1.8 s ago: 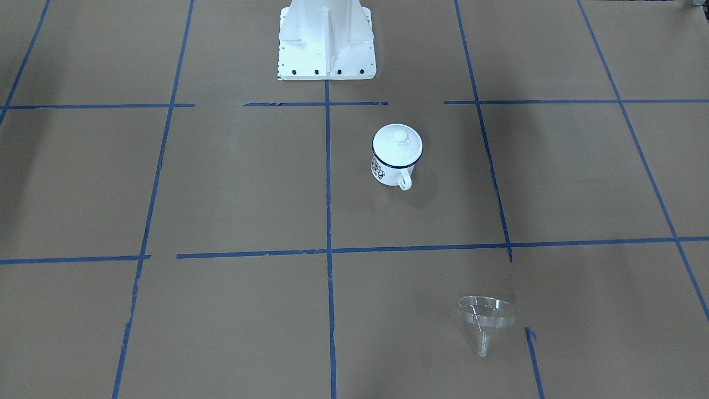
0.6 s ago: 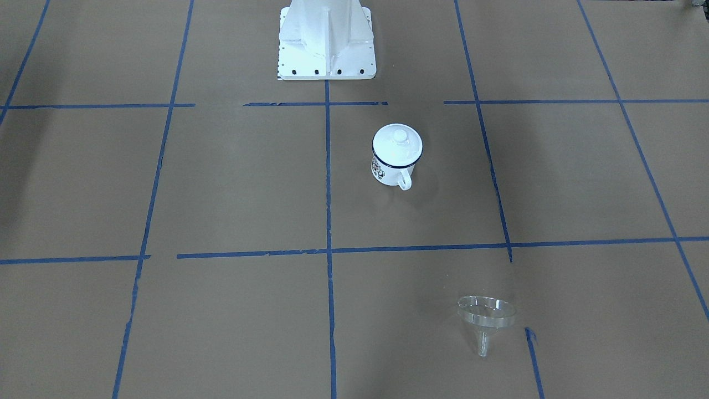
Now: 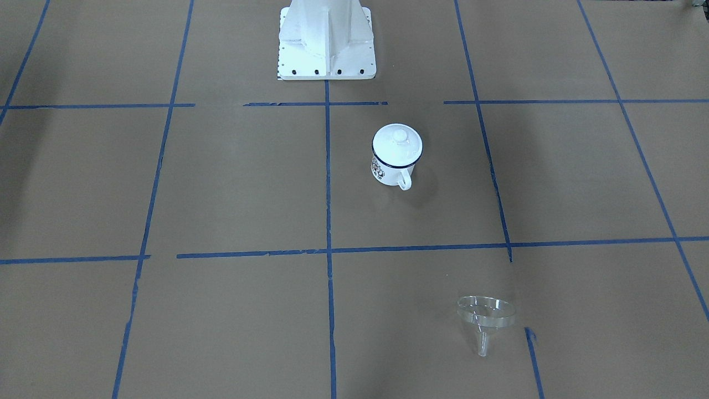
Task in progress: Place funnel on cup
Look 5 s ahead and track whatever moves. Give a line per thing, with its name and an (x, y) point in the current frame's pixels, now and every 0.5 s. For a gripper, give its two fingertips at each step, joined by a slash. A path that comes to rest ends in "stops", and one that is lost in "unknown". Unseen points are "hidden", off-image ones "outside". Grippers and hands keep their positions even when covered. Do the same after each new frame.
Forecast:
white round lid with knob: (398, 143) (398, 143) (398, 143) (398, 143) (398, 143) (398, 143) (398, 143) (398, 143) (400, 139) (415, 121) (460, 127)
robot's left gripper: (694, 132)/(650, 124) (543, 136)/(500, 137) (448, 133)/(406, 140) (422, 134)/(383, 142) (423, 139)/(385, 147) (422, 138)/(384, 146) (417, 137)/(383, 143) (411, 138)/(386, 142) (405, 137)/(390, 139) (426, 110)/(411, 112) (482, 106)/(468, 106)

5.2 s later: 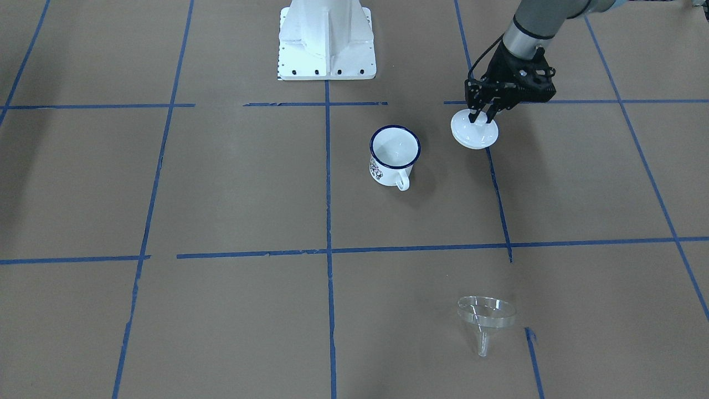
white round lid with knob: (474, 129) (472, 137) (470, 144) stops
robot's left gripper: (485, 122)/(471, 121) (483, 142)/(470, 142) (480, 143)/(467, 143) (478, 145)/(464, 145) (487, 140)/(454, 140) (511, 154)/(481, 162) (489, 182)/(479, 201) (471, 238)/(478, 261) (489, 279)/(502, 305) (495, 302)/(509, 329) (493, 309)/(505, 334)

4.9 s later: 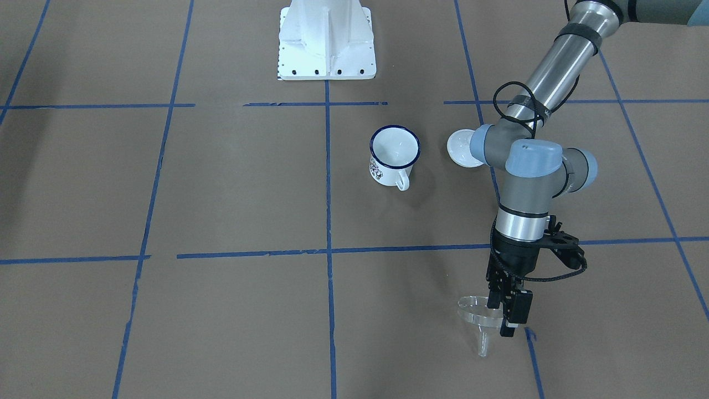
clear funnel: (485, 319) (485, 317) (483, 317) (470, 263) (454, 193) (439, 123) (419, 115) (404, 122) (396, 131) (395, 140) (395, 142)
robot's left gripper: (494, 307)/(506, 334) (492, 322)/(495, 329) (491, 324)/(492, 326) (487, 297)/(487, 298) (462, 204)/(462, 205) (425, 137)/(424, 138) (391, 126)/(389, 127) (381, 131)/(380, 132) (376, 141)/(374, 142) (376, 150)/(375, 151) (377, 151)/(375, 152)

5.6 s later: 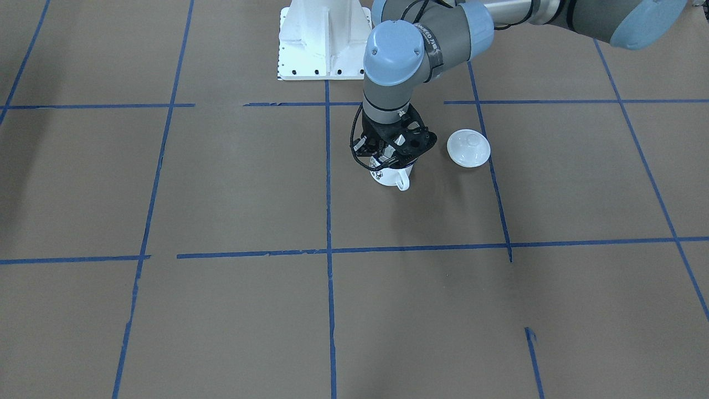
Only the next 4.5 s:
robot's left gripper: (379, 155)/(378, 155) (380, 157)/(379, 158) (381, 157)/(377, 160) (404, 144)/(376, 157) (519, 134)/(476, 140) (684, 136)/(633, 135) outside outside outside outside

